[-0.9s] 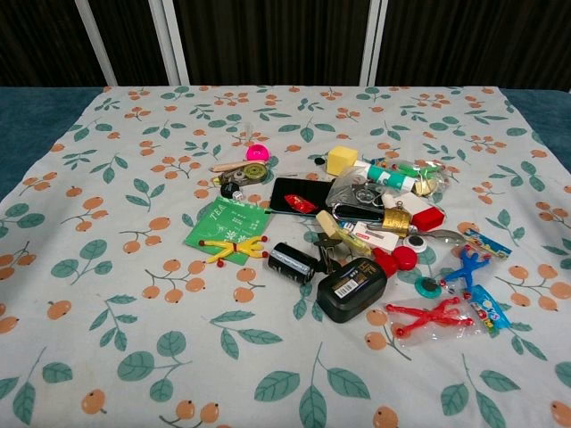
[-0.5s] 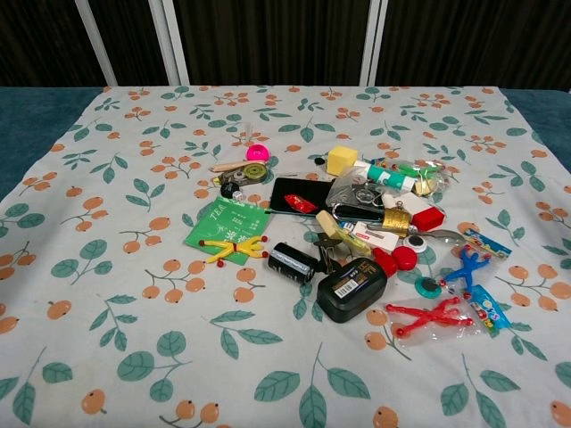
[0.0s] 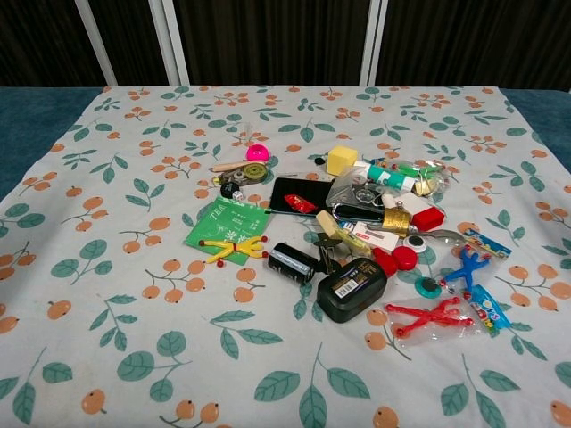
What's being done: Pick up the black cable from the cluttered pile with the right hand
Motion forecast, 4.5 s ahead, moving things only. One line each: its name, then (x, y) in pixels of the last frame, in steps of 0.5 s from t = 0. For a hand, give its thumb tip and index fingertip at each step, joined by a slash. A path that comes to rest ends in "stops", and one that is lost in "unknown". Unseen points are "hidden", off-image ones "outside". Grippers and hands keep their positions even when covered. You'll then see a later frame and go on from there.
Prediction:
yellow packet: (352, 241) (352, 241) (352, 241) (352, 241) (352, 241) (351, 240) (349, 240) (350, 240) (361, 186) (417, 51)
robot hand: outside outside (460, 205)/(423, 151) (393, 235)/(362, 192) (366, 250)/(338, 216) (359, 250)/(338, 224) (355, 249)/(341, 229) (352, 248)/(345, 233) (361, 189)/(354, 173) (432, 36)/(418, 32)

